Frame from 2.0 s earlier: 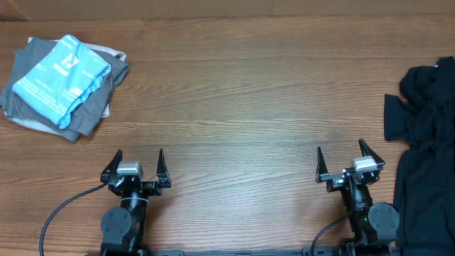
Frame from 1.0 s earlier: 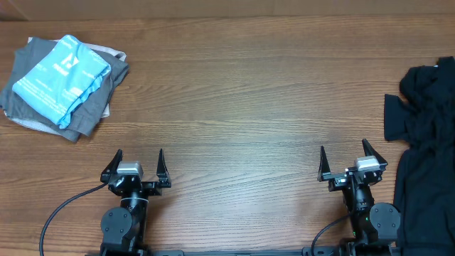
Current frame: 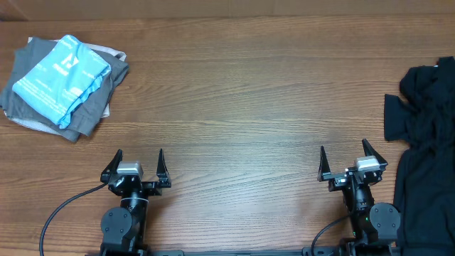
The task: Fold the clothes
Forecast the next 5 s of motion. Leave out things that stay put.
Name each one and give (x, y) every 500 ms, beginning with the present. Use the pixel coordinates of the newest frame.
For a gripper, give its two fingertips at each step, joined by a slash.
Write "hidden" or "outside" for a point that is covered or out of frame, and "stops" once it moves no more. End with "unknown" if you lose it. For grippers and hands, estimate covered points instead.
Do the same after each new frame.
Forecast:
robot's right gripper: (321, 149)/(361, 141) (321, 149)/(361, 141) (321, 149)/(361, 141) (321, 149)/(361, 141) (321, 149)/(361, 141) (321, 149)/(361, 141) (321, 148)/(360, 141) (354, 151)/(401, 146) (369, 102)/(419, 111) (387, 81)/(412, 87) (413, 95)/(429, 101)

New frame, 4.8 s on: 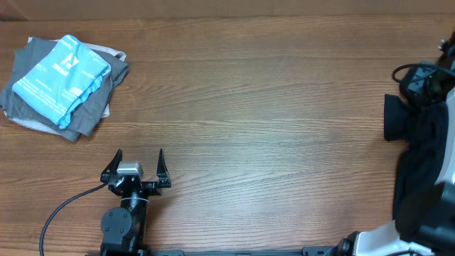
robot's right gripper: (417, 89)/(433, 95) (402, 103)/(419, 111) (407, 115)/(424, 125) (407, 117)/(423, 128) (409, 123)/(416, 127) (426, 105)/(426, 105) (431, 100)/(431, 100) outside outside outside outside

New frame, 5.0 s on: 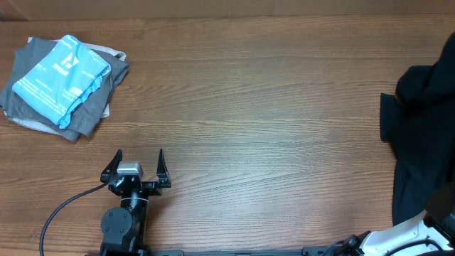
black T-shirt with white logo: (430, 117) (416, 89) (366, 89) (303, 98) (260, 119) (252, 126) (253, 129) (250, 136) stops
robot's left gripper: (121, 152)/(160, 150) (121, 152)/(160, 150) (121, 152)/(160, 150) (121, 152)/(160, 150) (121, 152)/(160, 150) (138, 152)/(176, 170) (180, 120)/(207, 114) (136, 139)/(160, 120) (159, 123)/(179, 121) (172, 109)/(185, 112) (180, 109)/(180, 109)
robot's right gripper: outside outside outside outside (254, 25)/(254, 25) (247, 39)/(247, 39) (249, 48)/(249, 48) (208, 71)/(208, 71) (185, 101)/(185, 101) (182, 104)/(182, 104) (182, 103)/(186, 102)

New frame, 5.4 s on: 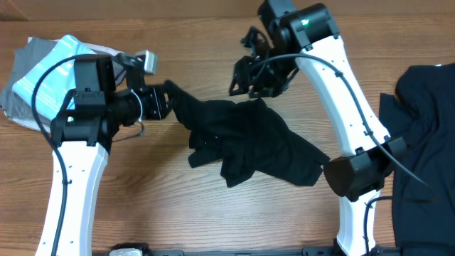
black T-shirt with white logo: (249, 139) (226, 119) (202, 98) (196, 98) (199, 101) (199, 101) (199, 101) (199, 101) (198, 102) (200, 112) (229, 139)
robot's left gripper: (178, 90)/(178, 90) (160, 24)/(160, 24) outside outside outside outside outside outside (146, 13)/(146, 13) (134, 59)/(134, 59) (106, 98)/(106, 98)
robot's right gripper: (235, 96)/(253, 97) (235, 97)/(252, 98) (215, 133)/(233, 131) (192, 165)/(201, 162) (171, 165)/(186, 161) (171, 150)/(189, 146) (176, 151)/(193, 148) (186, 151)/(186, 151) (215, 137)/(215, 137) (298, 124)/(298, 124) (371, 127)/(371, 127)

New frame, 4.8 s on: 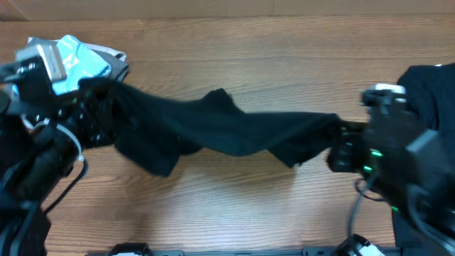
black T-shirt with white logo: (206, 127) (263, 156) (252, 148) (235, 198) (232, 195) (231, 189) (231, 170) (231, 148) (228, 176) (227, 183) (225, 165)
robot's left gripper: (106, 87)/(107, 87) (116, 107)/(117, 107) (97, 115)/(97, 115) (13, 160)/(13, 160) outside outside (12, 125)/(12, 125) (30, 105)/(30, 105) (7, 148)/(7, 148) (16, 157)/(16, 156) (42, 139)/(43, 139)
robot's right gripper: (340, 128)/(340, 128) (406, 114)/(406, 114) (437, 129)/(437, 129) outside outside outside outside outside outside outside (420, 129)/(420, 129)

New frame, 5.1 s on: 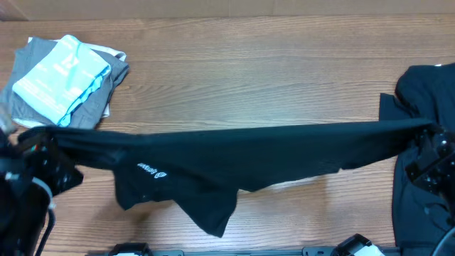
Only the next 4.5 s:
black T-shirt with white logo: (224, 161) (238, 147) (237, 126) (254, 113) (256, 112) (253, 116) stops
robot's left gripper: (47, 133)/(48, 133) (58, 115)/(58, 115) (79, 97)/(79, 96) (121, 65)/(122, 65) (147, 53)/(147, 53) (168, 60)/(168, 59) (167, 57)/(176, 53) (171, 50)/(194, 42) (152, 69)/(174, 61) (162, 102)/(191, 98)
robot's right gripper: (424, 129)/(424, 129) (423, 100)/(423, 100) (420, 79)/(420, 79) (402, 59)/(402, 59) (371, 58)/(371, 58) (345, 53)/(345, 53) (340, 59)/(342, 59) (323, 53)/(349, 59) (327, 53)/(354, 66) (314, 81)/(341, 99)

